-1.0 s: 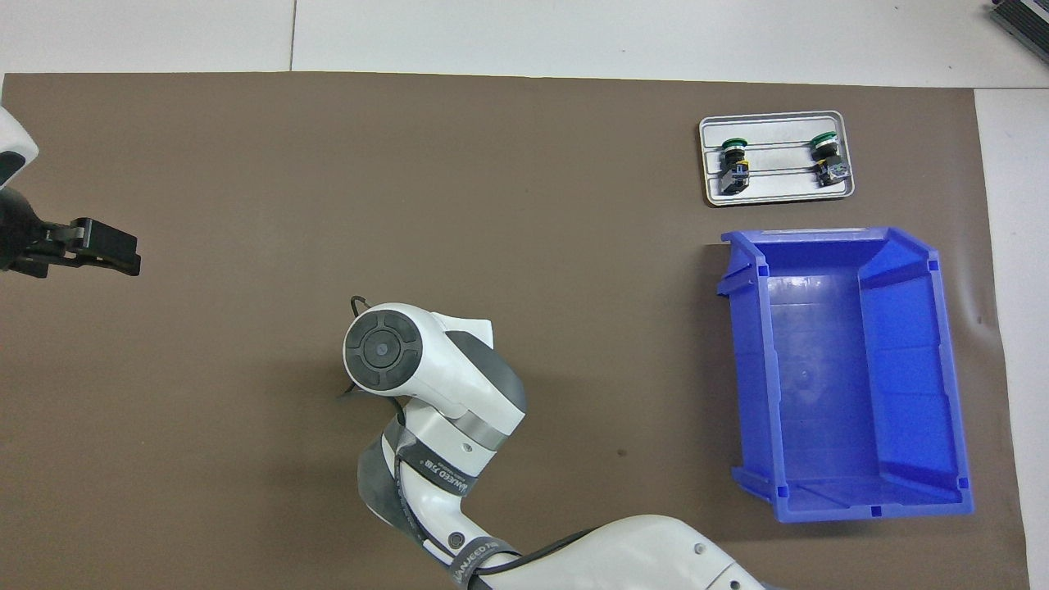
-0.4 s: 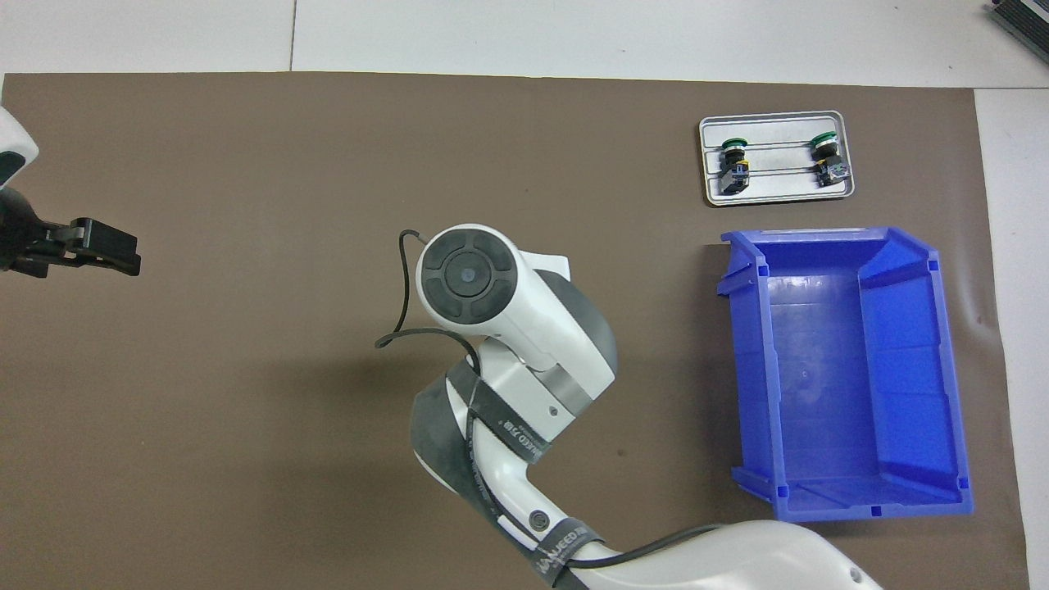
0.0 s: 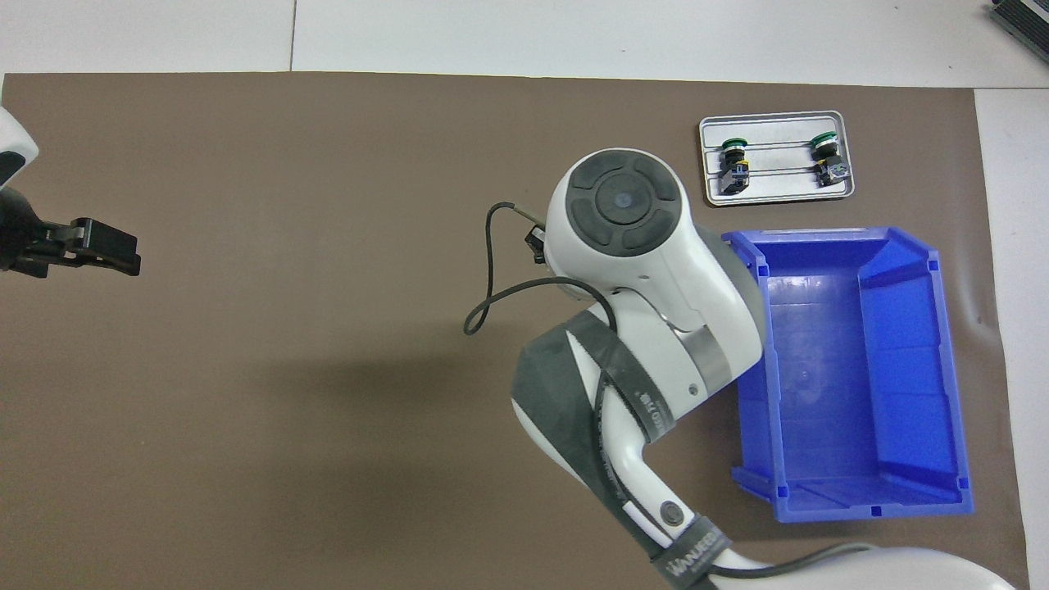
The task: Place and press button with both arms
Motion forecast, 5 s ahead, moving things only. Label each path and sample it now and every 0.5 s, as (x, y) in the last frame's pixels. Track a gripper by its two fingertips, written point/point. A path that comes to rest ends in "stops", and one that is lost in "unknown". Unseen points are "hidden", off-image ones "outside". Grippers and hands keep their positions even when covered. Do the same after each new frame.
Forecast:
green-capped push button: hidden hidden (825, 248) (836, 249) hidden hidden (800, 282) stops
robot's right gripper: (588, 287)/(562, 268) (737, 267)/(704, 255) (835, 248)/(802, 244) (838, 254)/(809, 253) (831, 263)/(803, 263) (816, 270)/(790, 271) (833, 263)/(785, 264) (859, 263)/(795, 257) (910, 259)/(834, 249) (963, 238)/(876, 226) (969, 259)/(880, 247)

